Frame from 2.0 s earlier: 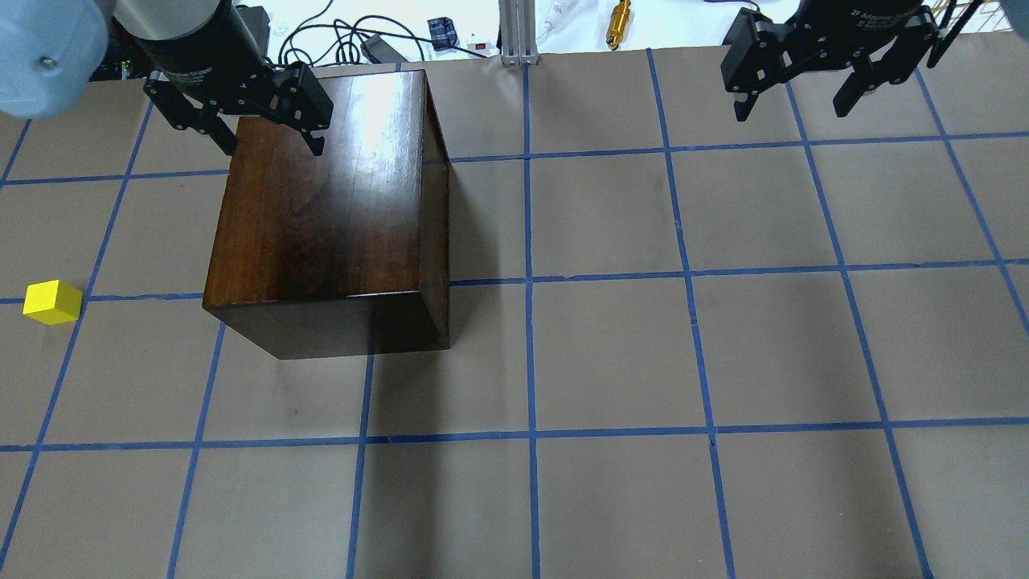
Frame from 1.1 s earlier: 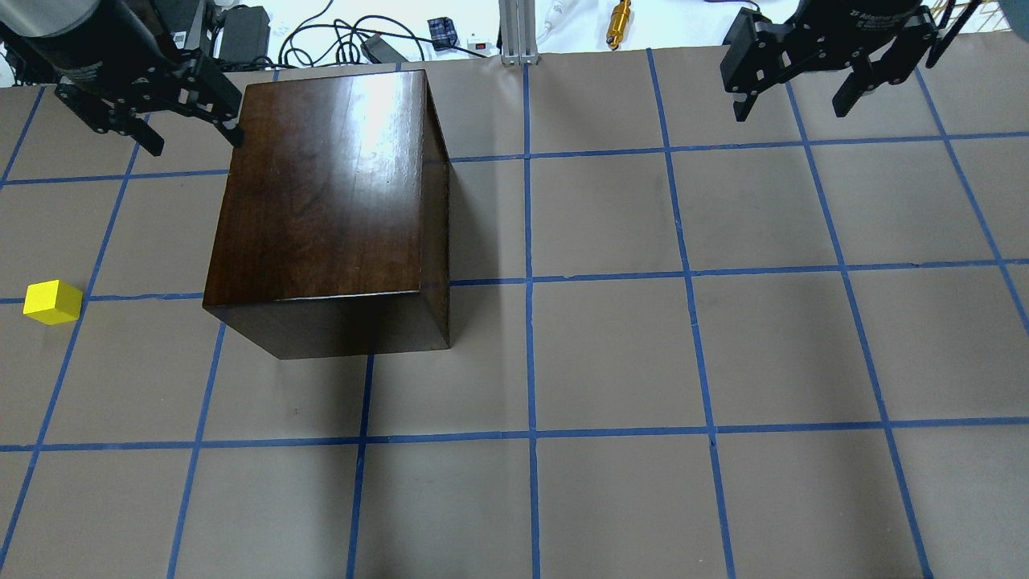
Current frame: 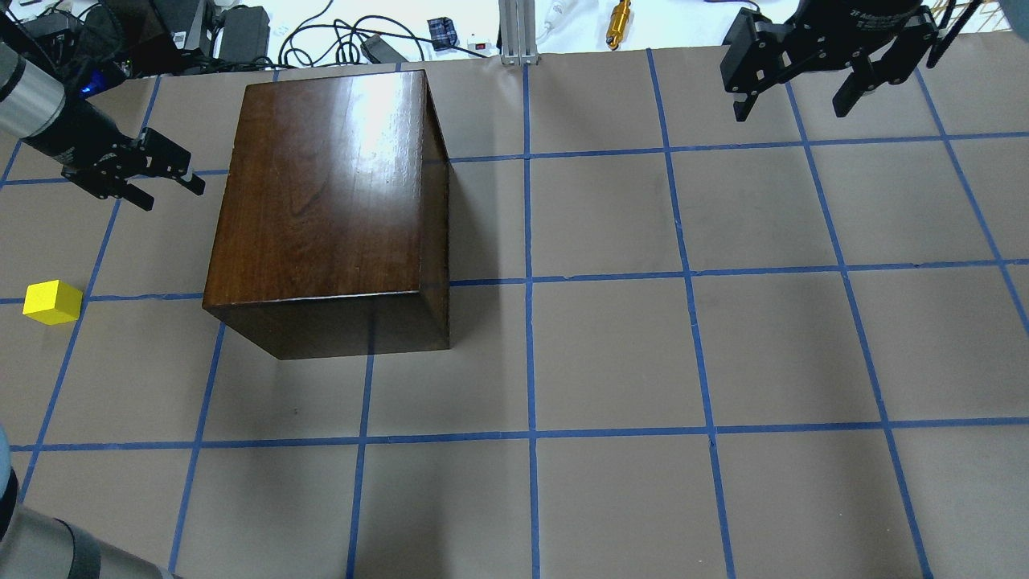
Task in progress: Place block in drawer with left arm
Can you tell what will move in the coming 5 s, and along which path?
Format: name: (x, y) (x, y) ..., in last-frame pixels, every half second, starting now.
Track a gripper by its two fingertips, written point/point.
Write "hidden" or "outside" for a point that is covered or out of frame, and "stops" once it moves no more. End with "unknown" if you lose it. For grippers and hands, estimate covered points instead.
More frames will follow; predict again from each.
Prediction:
robot's left gripper: (154, 204)/(202, 189) (173, 217)/(218, 203) (186, 221)/(229, 205) (192, 223)/(234, 207) (196, 228)/(238, 212) (200, 231)/(241, 216) (196, 231)/(238, 216) (191, 232)/(235, 219) (186, 233)/(230, 220) (176, 234)/(222, 222) (170, 236)/(216, 225)

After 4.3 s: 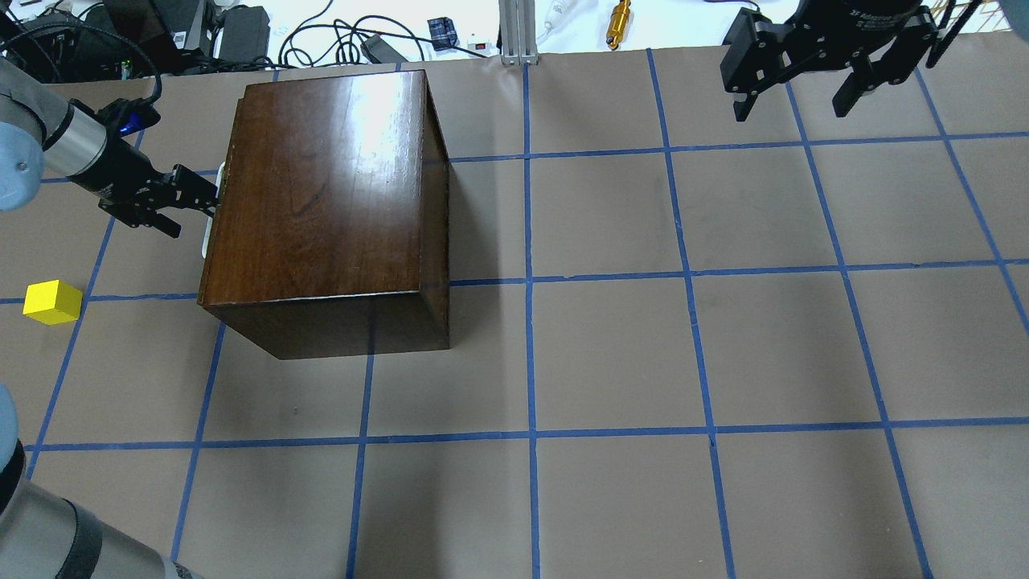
wooden drawer with metal handle: (280, 214) (272, 214) (263, 215) (255, 215) (241, 216) (226, 217) (211, 218) (205, 219) stops
robot's left gripper: (182, 233)/(227, 220) (172, 236)/(219, 224) (167, 236)/(214, 224) (155, 238)/(202, 226) (139, 241)/(184, 230) (125, 245)/(171, 234) (102, 242)/(148, 230) (98, 241)/(143, 229) (94, 237)/(140, 227) (67, 216)/(114, 205) (7, 220)/(55, 222)

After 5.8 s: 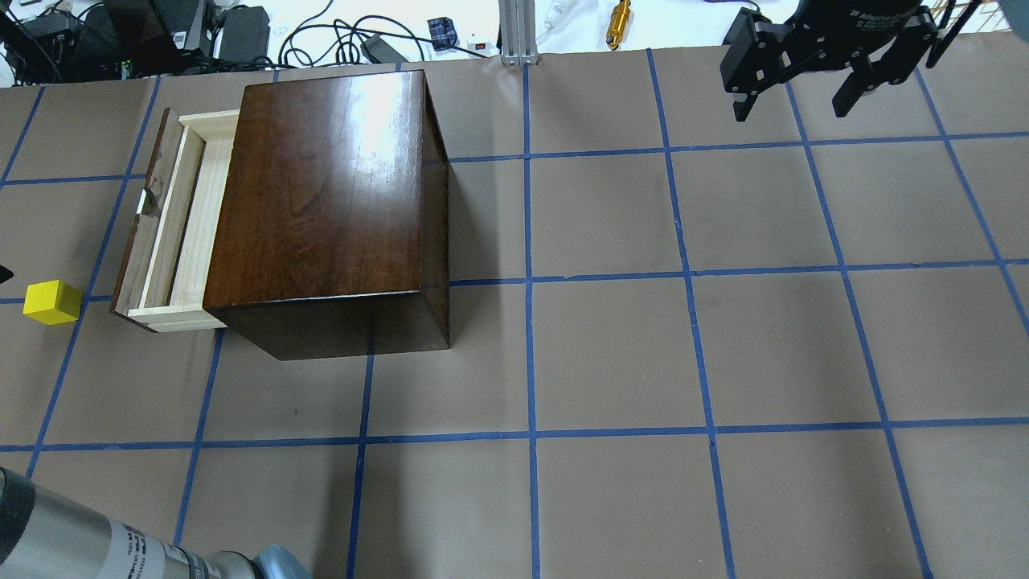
yellow block: (53, 302) (53, 302) (53, 302) (53, 302) (53, 302) (54, 302) (55, 301) (55, 301) (54, 300) (32, 279) (2, 216)
robot's left gripper: outside/(6, 277) (20, 251)/(19, 299) (34, 262)/(26, 311) (44, 273)/(35, 321) (55, 276)/(45, 324) (60, 281)/(50, 327) (63, 283)/(52, 326) (64, 292)/(57, 319) (63, 291)/(56, 319) (31, 270)/(24, 299) (4, 205)/outside

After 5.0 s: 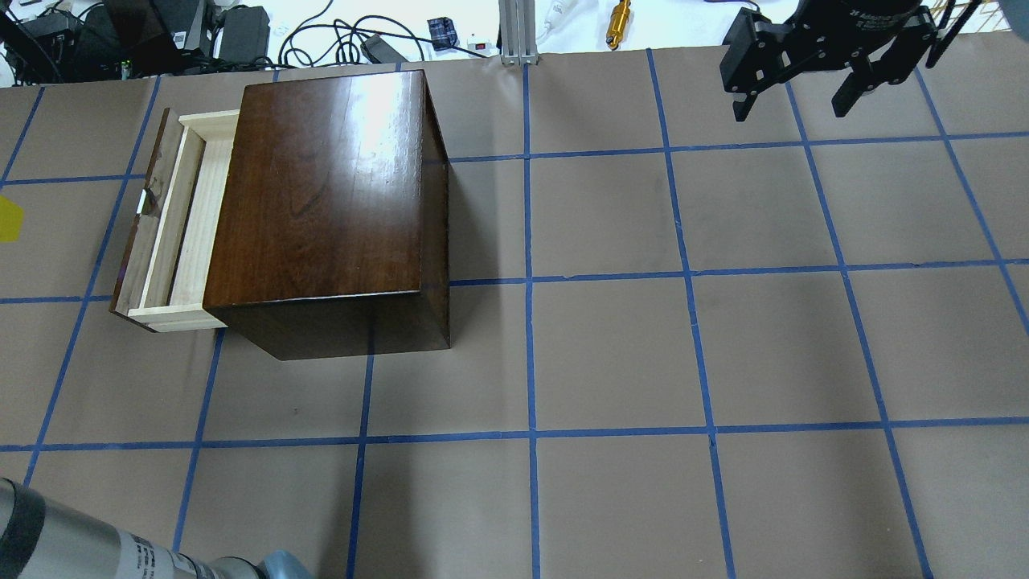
yellow block: (2, 219) (40, 178) (102, 157) (144, 173) (185, 188) (192, 200) (197, 206) stops
robot's left gripper: (2, 209)/outside (64, 153)/(54, 185) (150, 139)/(144, 170) (190, 173)/(185, 202) (193, 181)/(187, 210) (201, 192)/(192, 222) (208, 198)/(200, 227) (213, 196)/(208, 227) (210, 188)/(203, 227) (191, 164)/(190, 206) (187, 143)/(205, 182)

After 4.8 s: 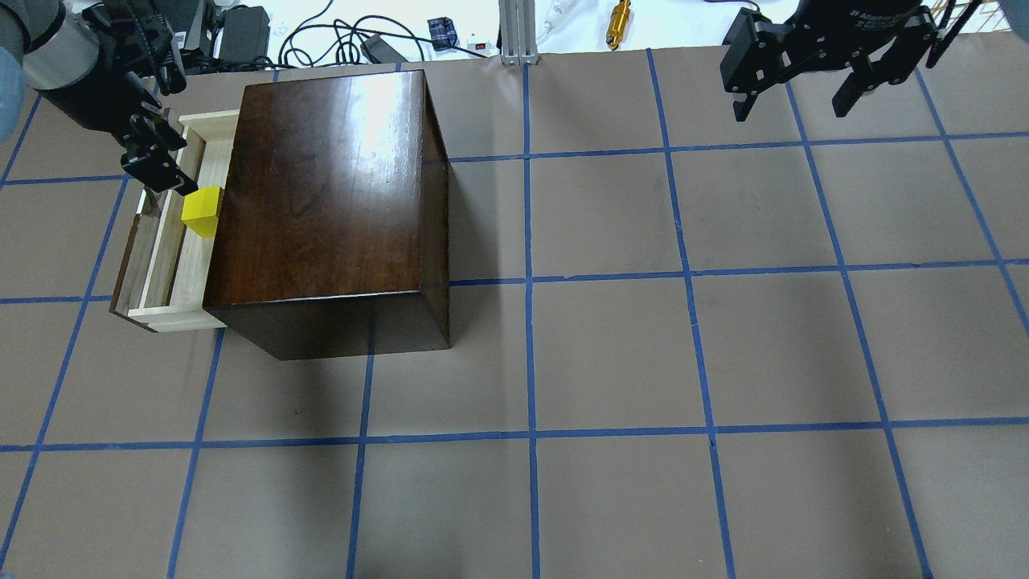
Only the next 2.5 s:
robot's left gripper: (182, 149)/(193, 190) (206, 137)/(239, 171) (235, 148)/(293, 162) (256, 164)/(326, 163) (247, 170)/(320, 164) (243, 169)/(317, 163)

